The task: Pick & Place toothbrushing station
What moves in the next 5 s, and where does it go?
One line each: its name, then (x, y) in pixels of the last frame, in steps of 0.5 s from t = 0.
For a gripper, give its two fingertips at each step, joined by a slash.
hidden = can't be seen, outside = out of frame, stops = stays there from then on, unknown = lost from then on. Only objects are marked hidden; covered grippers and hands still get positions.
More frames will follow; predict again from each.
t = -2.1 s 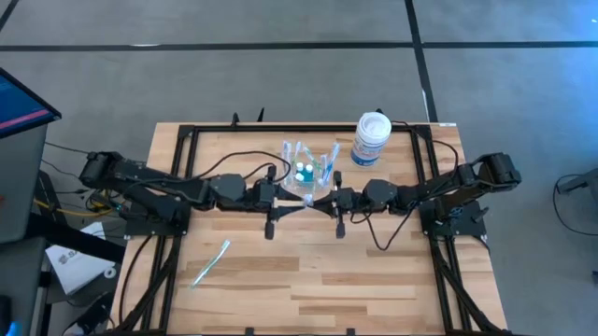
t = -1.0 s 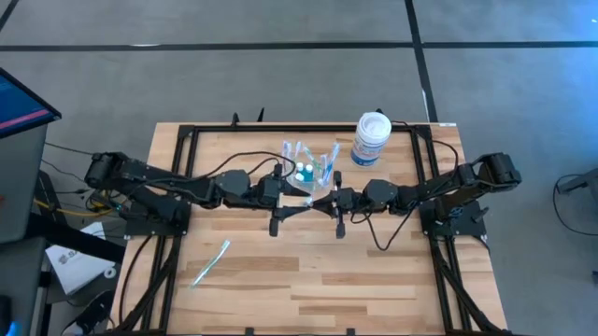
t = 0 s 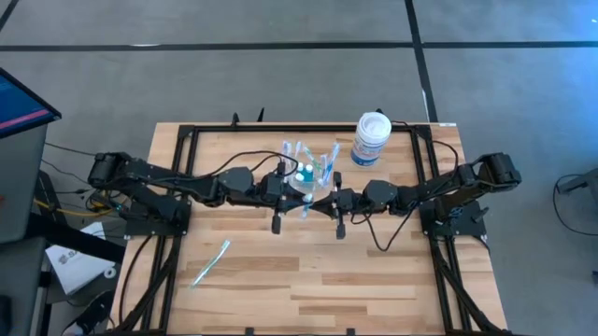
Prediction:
blue and white toothbrush: (306, 206) (298, 197) (289, 188) (284, 178) (283, 167) stops
robot's left gripper: (313, 200)/(313, 201) (311, 204)/(311, 204) (296, 187)/(296, 188) (284, 165)/(284, 166) (286, 158)/(286, 158) (288, 154)/(288, 154) (290, 161)/(290, 162) (291, 162)/(291, 163) (290, 163)/(292, 167) (280, 161)/(283, 167) (268, 187)/(270, 193)

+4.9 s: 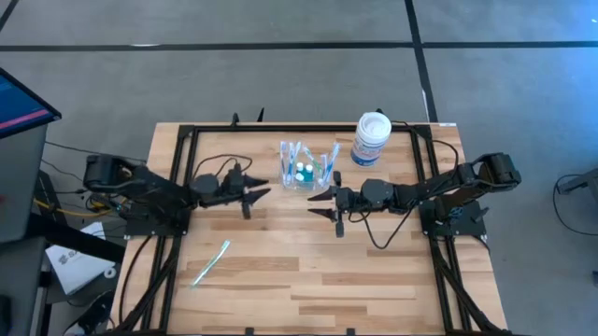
green and white toothbrush: (211, 264) (211, 264) (211, 264) (211, 264) (211, 264) (211, 264) (211, 264) (211, 264) (211, 264) (213, 263) (228, 257)
robot's left gripper: (270, 180)/(271, 187) (265, 212)/(266, 217) (258, 237)/(259, 241) (259, 263)/(259, 267) (240, 265)/(241, 267) (222, 257)/(224, 259) (218, 251)/(222, 256) (219, 250)/(223, 255) (217, 249)/(222, 254) (221, 252)/(221, 252) (238, 250)/(238, 250)

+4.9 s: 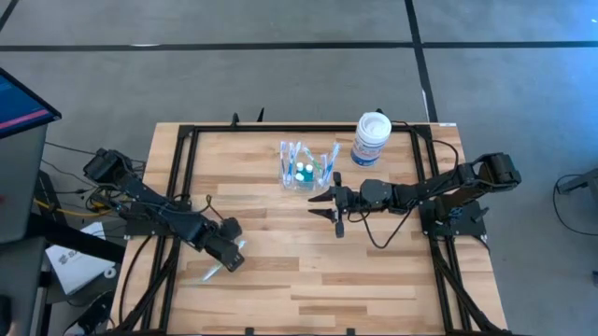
green and white toothbrush: (223, 261) (246, 241) (263, 211) (270, 189) (278, 168) (283, 162) (287, 160) (288, 161) (282, 163) stops
robot's left gripper: (234, 251)/(234, 251) (252, 233)/(252, 233) (266, 204)/(266, 204) (274, 178)/(274, 178) (278, 159)/(278, 159) (286, 152)/(286, 152) (288, 150)/(288, 150) (290, 153)/(290, 153) (284, 158)/(284, 158) (279, 161)/(279, 161) (281, 164)/(281, 164)

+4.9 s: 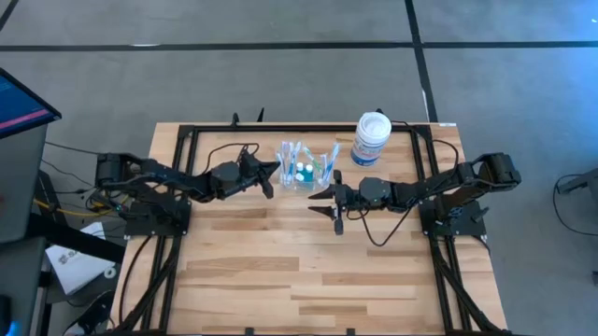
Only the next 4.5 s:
robot's left gripper: (280, 162)/(280, 162) (282, 164)/(283, 164) (281, 162)/(284, 166) (278, 163)/(280, 167) (266, 178)/(268, 183) (258, 187)/(259, 192) stops
robot's right gripper: (308, 207)/(309, 199) (309, 208)/(309, 200) (309, 208)/(309, 199) (309, 207)/(309, 199) (310, 203)/(310, 195) (325, 201)/(326, 193) (346, 197)/(346, 194) (358, 195)/(358, 192) (371, 190)/(371, 187) (376, 189)/(377, 186)

